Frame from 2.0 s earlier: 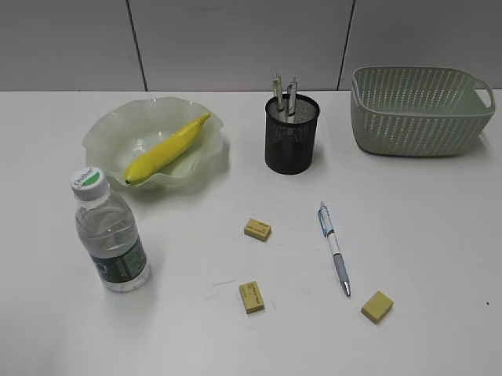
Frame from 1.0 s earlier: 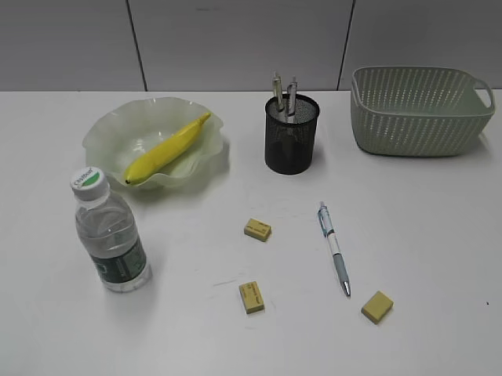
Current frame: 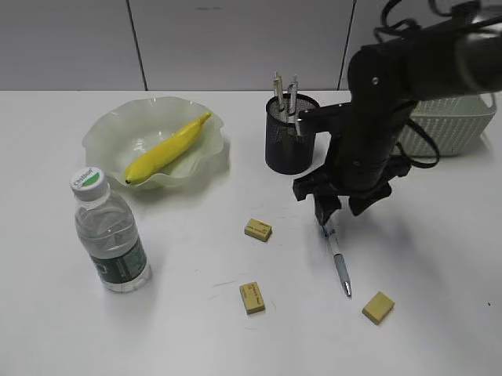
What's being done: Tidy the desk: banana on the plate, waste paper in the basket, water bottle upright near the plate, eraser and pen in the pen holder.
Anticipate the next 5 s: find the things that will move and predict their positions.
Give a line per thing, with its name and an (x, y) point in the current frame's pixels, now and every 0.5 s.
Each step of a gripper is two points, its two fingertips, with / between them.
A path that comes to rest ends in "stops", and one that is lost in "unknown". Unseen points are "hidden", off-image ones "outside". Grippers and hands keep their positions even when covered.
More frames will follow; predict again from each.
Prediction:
blue-grey and white pen: (335, 249) (342, 250) (325, 124) (299, 122) (288, 121) stops
robot's left gripper: outside outside outside outside outside outside outside outside (200, 151)/(218, 169) (246, 266)/(276, 307) (245, 271)/(270, 306)
robot's right gripper: (321, 216)/(352, 209) (323, 227)/(332, 225) (308, 74)/(318, 72) (289, 54)/(298, 52) (300, 49)/(336, 38) outside outside stops

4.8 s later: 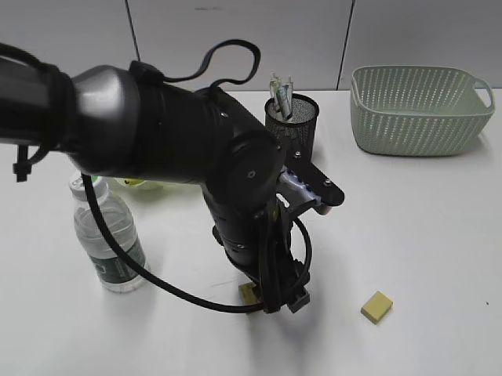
yellow eraser with print: (251, 297) hidden hidden hidden hidden (300, 147) stops
robot's left gripper: (252, 261)/(280, 299) (245, 281)/(261, 306) (272, 240)/(286, 259) (292, 37)/(310, 44) (277, 71)/(304, 80) (248, 8)/(269, 15) outside outside stops
robot's right gripper: outside outside outside outside outside outside outside outside outside (398, 294)/(423, 280) (360, 299)/(389, 281)

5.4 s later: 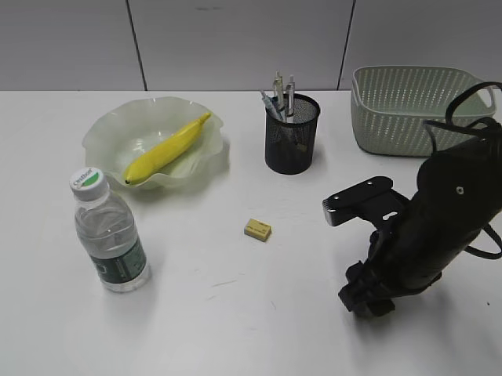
plain yellow eraser: hidden (369, 296) (310, 110) (302, 109) hidden hidden hidden hidden hidden hidden hidden
yellow eraser with print: (257, 230) (257, 230) (257, 230) (257, 230) (257, 230) (257, 230) (257, 230) (257, 230) (257, 230) (259, 228) (271, 195)
robot's left gripper: outside outside outside outside outside outside outside (245, 106)/(264, 117) (250, 190)/(273, 204) (243, 220)/(267, 233) (266, 198)/(283, 206)
robot's right gripper: (356, 306)/(387, 287) (361, 301)/(380, 290) (307, 101)/(326, 94) (287, 107)/(311, 100) (338, 99)/(372, 89) outside outside outside outside stops

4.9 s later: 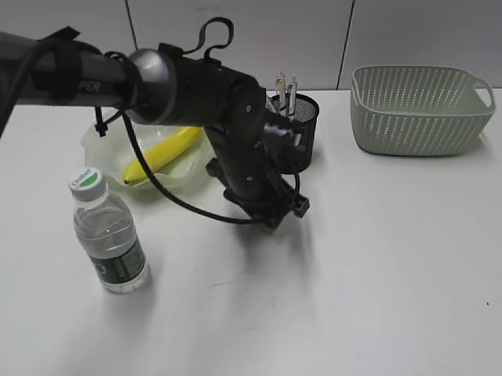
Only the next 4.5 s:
yellow eraser with print: (265, 224) (300, 47) hidden hidden hidden hidden hidden hidden hidden hidden
robot's left gripper: (256, 215)/(273, 224) (290, 39)/(309, 42) (274, 86)/(303, 92) (240, 19)/(268, 26) outside outside outside outside outside outside

